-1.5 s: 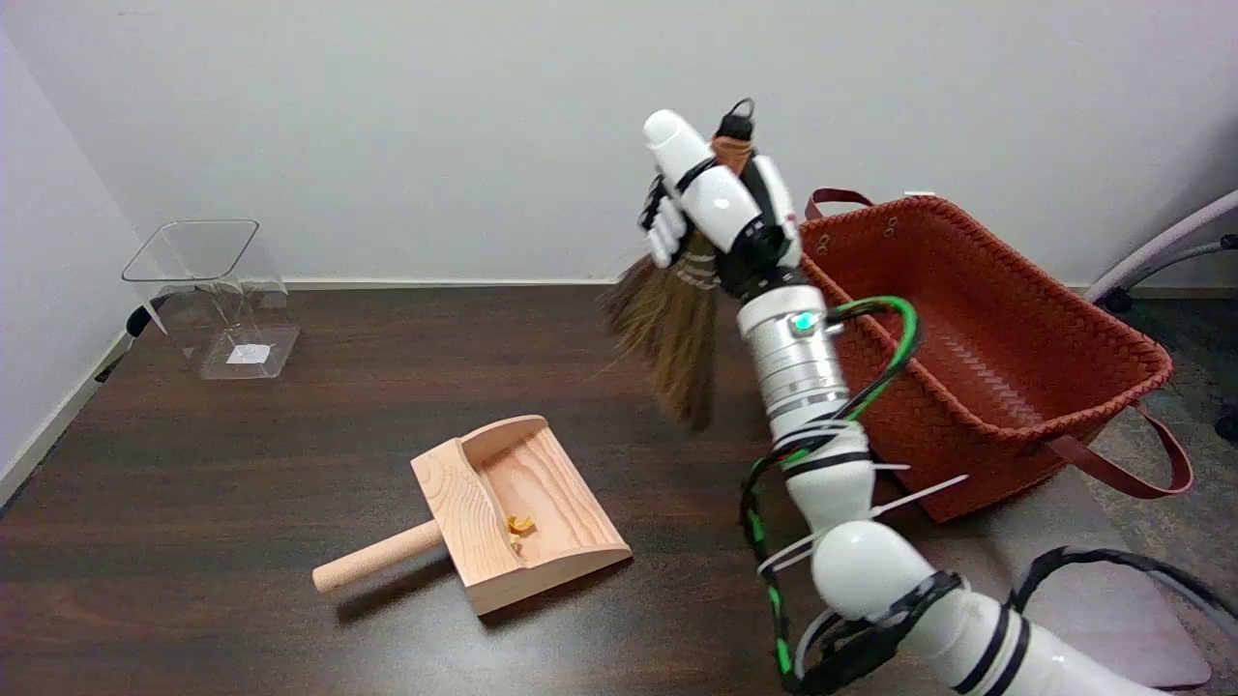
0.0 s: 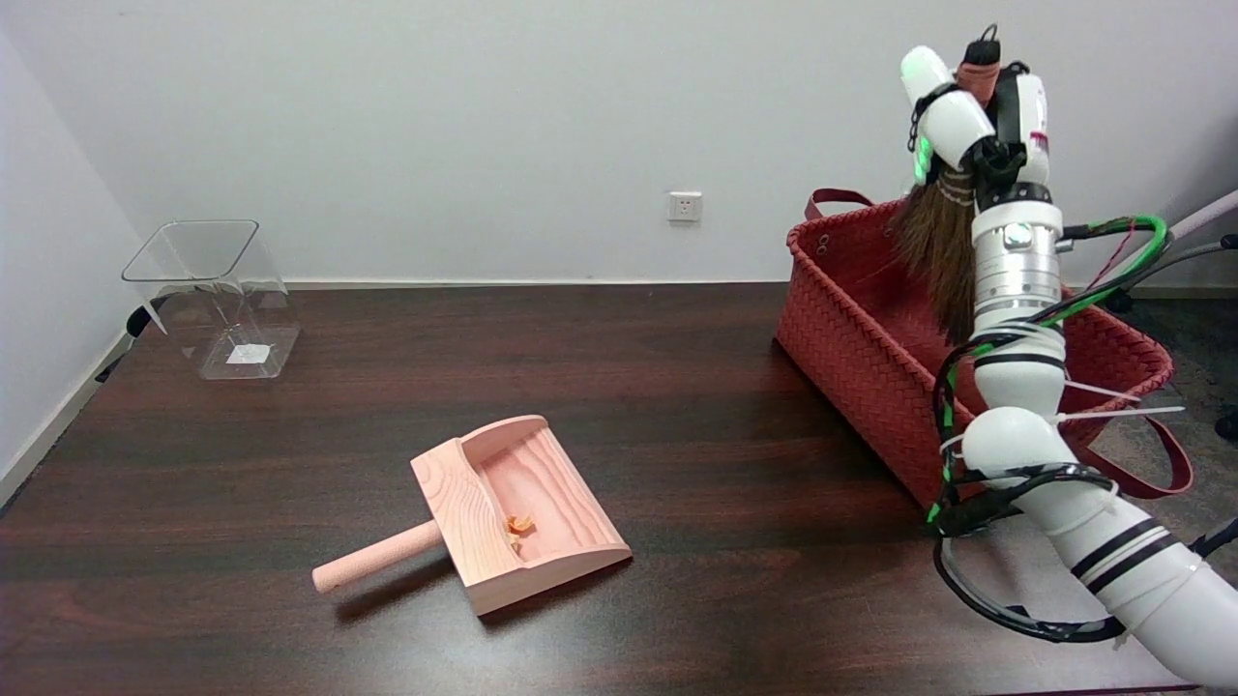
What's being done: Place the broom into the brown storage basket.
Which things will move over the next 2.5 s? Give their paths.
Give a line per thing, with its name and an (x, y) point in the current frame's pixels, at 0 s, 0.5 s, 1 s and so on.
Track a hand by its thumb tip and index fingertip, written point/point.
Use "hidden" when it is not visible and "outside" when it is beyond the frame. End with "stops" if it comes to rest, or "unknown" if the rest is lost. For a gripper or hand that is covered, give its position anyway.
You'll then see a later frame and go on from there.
straw hand broom: (959, 207) (935, 260) (904, 299) (880, 314) (870, 319) (870, 319)
white robot hand: (917, 58)/(934, 101) (894, 121)/(909, 162) (855, 172)/(870, 198) (810, 196)/(845, 173) (793, 203)/(894, 117) (833, 176)/(963, 81)

